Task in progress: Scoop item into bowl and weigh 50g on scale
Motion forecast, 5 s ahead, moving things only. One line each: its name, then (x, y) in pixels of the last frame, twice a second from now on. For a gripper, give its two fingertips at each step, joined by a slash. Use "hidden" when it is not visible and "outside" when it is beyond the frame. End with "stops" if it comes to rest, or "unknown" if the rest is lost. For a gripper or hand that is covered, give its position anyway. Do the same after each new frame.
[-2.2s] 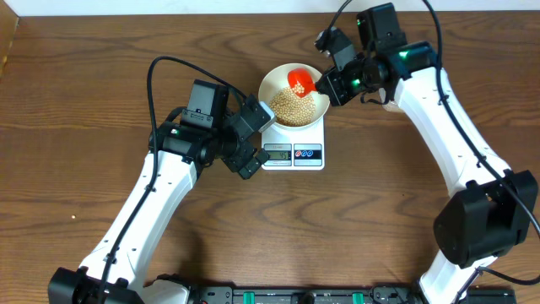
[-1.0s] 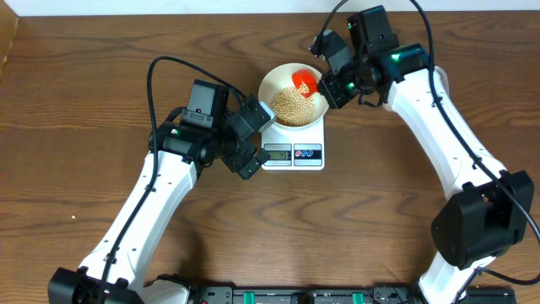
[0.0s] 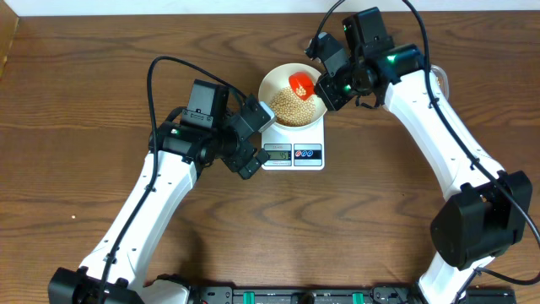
red measuring scoop: (307, 88) (306, 88) (307, 88) (307, 88) (308, 86) (309, 85) (336, 82) (380, 78) (424, 73) (430, 83) (425, 89)
robot's right gripper: (317, 90)/(317, 90) (315, 92)/(315, 92) (316, 91)/(316, 91) (316, 91)/(316, 91) (318, 91)/(318, 91) (318, 89)/(318, 89) (316, 85)/(316, 85) (388, 68)/(388, 68) (431, 79)/(431, 79) (435, 88)/(435, 88) (428, 97)/(428, 97)

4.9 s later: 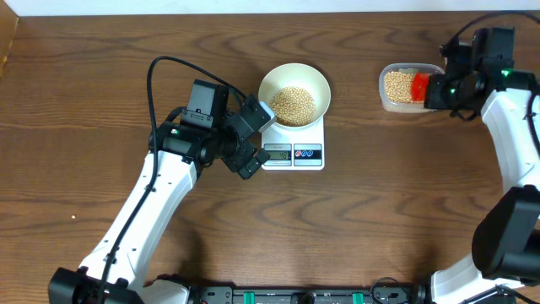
red measuring scoop: (425, 89) (422, 92) (419, 91) (418, 88) (430, 84) (415, 72) (362, 69) (328, 78) (320, 81) stops
robot's right gripper: (430, 93)/(430, 93) (425, 99)/(425, 99) (420, 96)/(420, 96) (421, 94)/(421, 94) (436, 90)/(436, 90) (425, 80)/(425, 80) (374, 78)/(374, 78) (336, 86)/(336, 86) (332, 88)/(332, 88) stops

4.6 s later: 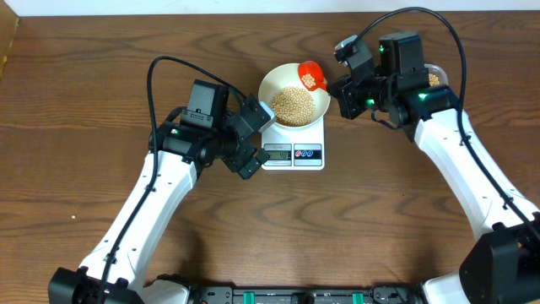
red measuring scoop: (318, 80) (318, 79) (317, 78) (319, 75) (321, 71) (324, 67) (325, 64) (326, 61) (384, 32) (426, 25) (430, 38)
robot's right gripper: (329, 87)/(329, 87) (330, 86)/(330, 86) (329, 86)/(329, 86) (329, 86)/(329, 86) (325, 87)/(325, 87) (333, 77)/(333, 77) (338, 74)/(338, 74) (338, 73)/(338, 73) (398, 40)/(398, 40) (445, 38)/(445, 38) (435, 69)/(435, 69)

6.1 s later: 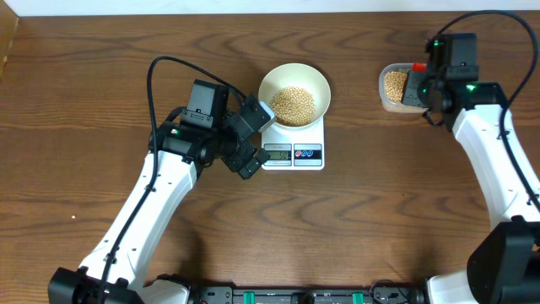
red measuring scoop: (421, 73) hidden hidden (434, 79) (420, 79) (421, 92) (424, 98) stops
robot's right gripper: (418, 87)/(418, 87) (416, 96)/(416, 96) (417, 88)/(417, 88) (435, 81)/(435, 81) (423, 82)/(423, 82) (423, 88)/(428, 95) (424, 92)/(440, 112) (421, 104)/(447, 135) (429, 91)/(458, 121) (454, 72)/(492, 97) (453, 78)/(496, 98)

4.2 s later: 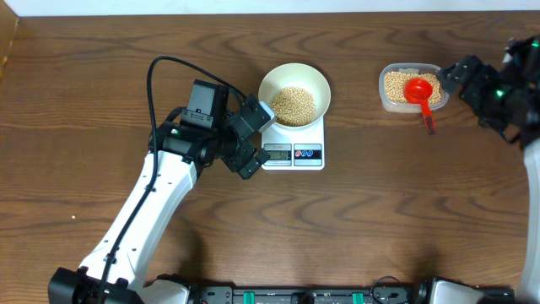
robot's right gripper: (441, 73)/(475, 101) (455, 73)/(494, 97) (462, 79)/(513, 94) (471, 119)/(531, 130) (441, 151)/(497, 157) (420, 161)/(470, 163) (411, 168)/(459, 171) stops

